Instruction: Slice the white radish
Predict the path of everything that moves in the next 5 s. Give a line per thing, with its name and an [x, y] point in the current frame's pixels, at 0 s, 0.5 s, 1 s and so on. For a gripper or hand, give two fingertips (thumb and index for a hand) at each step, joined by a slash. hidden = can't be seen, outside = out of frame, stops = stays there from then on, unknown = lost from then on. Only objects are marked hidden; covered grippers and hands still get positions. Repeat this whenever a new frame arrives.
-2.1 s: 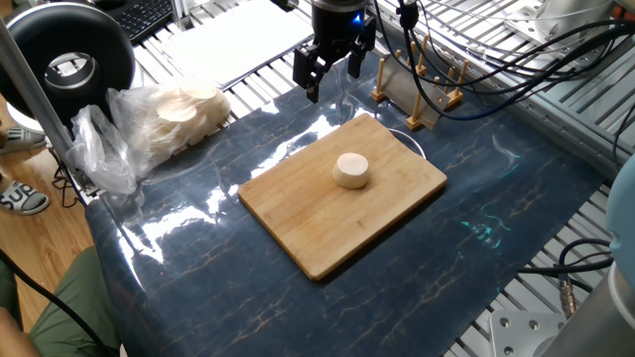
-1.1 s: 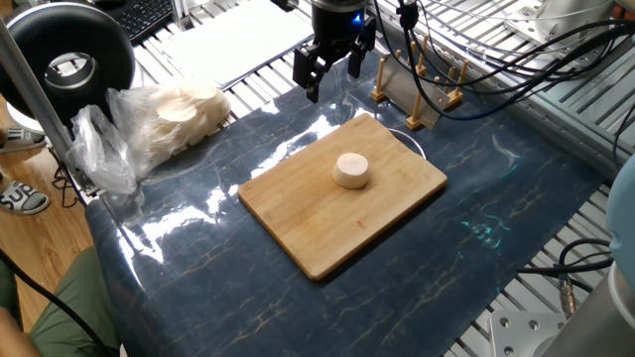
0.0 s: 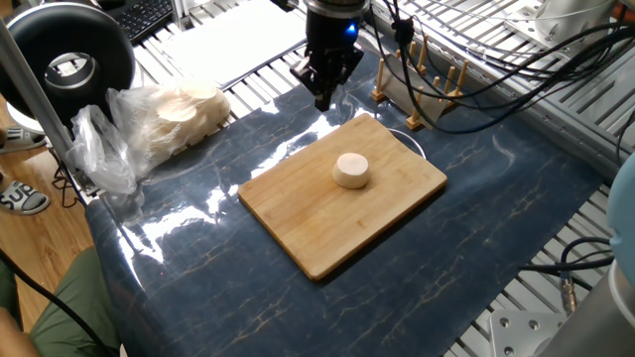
gripper: [320, 109]/[320, 109] [333, 111]/[333, 111] [336, 113]/[336, 112] [332, 113]/[333, 113] [332, 111]/[332, 110] [343, 96]/[343, 95] [367, 80]/[367, 79] [373, 79]/[373, 78] [384, 58]/[385, 58] [393, 47]/[393, 47] [394, 43]/[394, 43]

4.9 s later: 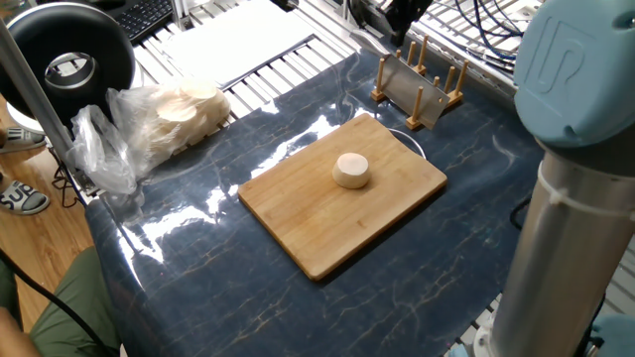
gripper: [393, 45]/[393, 45] [395, 43]/[401, 41] [394, 48]/[406, 42] [393, 53]/[408, 44] [393, 54]/[409, 46] [394, 56]/[407, 49] [392, 58]/[405, 52] [390, 60]/[402, 54] [389, 62]/[402, 56] [396, 67]/[408, 62] [403, 72]/[415, 66]

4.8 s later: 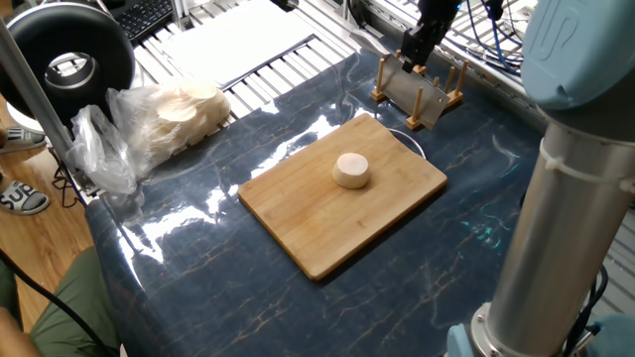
steel cleaver: [405, 82] [405, 82] [405, 82] [406, 82] [408, 79] [415, 72] [420, 64] [424, 57] [421, 52] [400, 62] [387, 70]
gripper: [403, 71]/[415, 65] [402, 74]/[414, 68] [399, 74]/[410, 68] [397, 72]/[403, 69] [399, 71]/[399, 71] [402, 65]/[403, 65] [405, 56]/[406, 56] [412, 47]/[412, 47] [410, 42]/[410, 42] [389, 47]/[389, 47] [376, 57]/[376, 57]

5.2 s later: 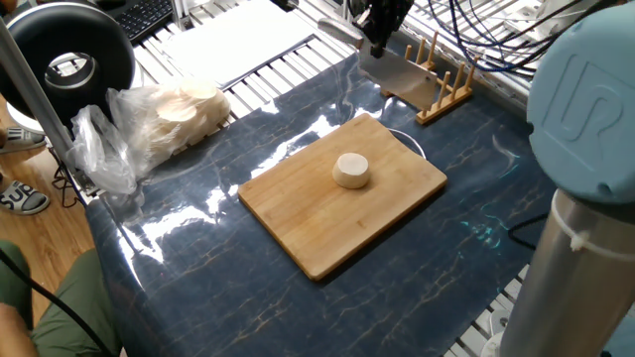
steel cleaver: [389, 70] [367, 75] [345, 80] [335, 83] [332, 90] [336, 103] [340, 116] [339, 126] [341, 133] [345, 140] [346, 144]
gripper: [375, 57]/[376, 57] [363, 60]/[364, 59] [339, 66]/[340, 66] [322, 68]/[322, 68] [323, 74]/[324, 73] [323, 81]/[324, 81] [327, 98]/[327, 98] [329, 109]/[329, 109] [328, 115]/[329, 115] [334, 122]/[334, 122] [336, 129]/[336, 129]

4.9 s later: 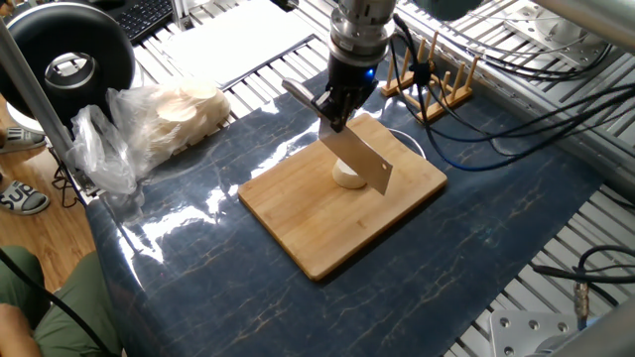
steel cleaver: [346, 144] [347, 147] [346, 149] [346, 151] [346, 152] [346, 152] [345, 151] [349, 154] [354, 154] [356, 148] [358, 145]
human hand: outside outside outside outside outside outside outside outside outside [173, 256]/[199, 247] [282, 212]/[303, 204]

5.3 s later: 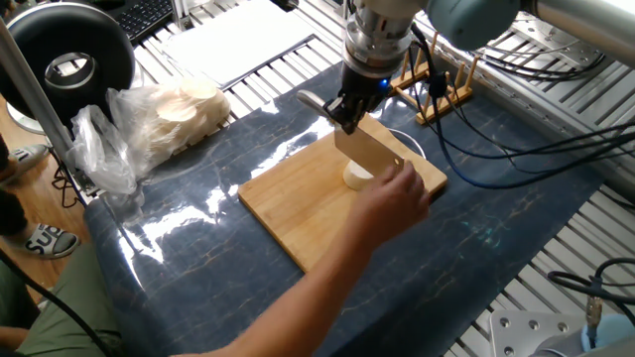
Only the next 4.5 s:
steel cleaver: [359, 145] [362, 148] [362, 149] [362, 151] [362, 152] [361, 154] [360, 155] [360, 156] stops
human hand: [392, 169]/[407, 162] [398, 177]/[408, 173] [399, 181]/[407, 178] [397, 184]/[406, 181] [396, 186]/[405, 183] [395, 187]/[404, 184] [394, 189]/[403, 186] [393, 189]/[402, 186] stops

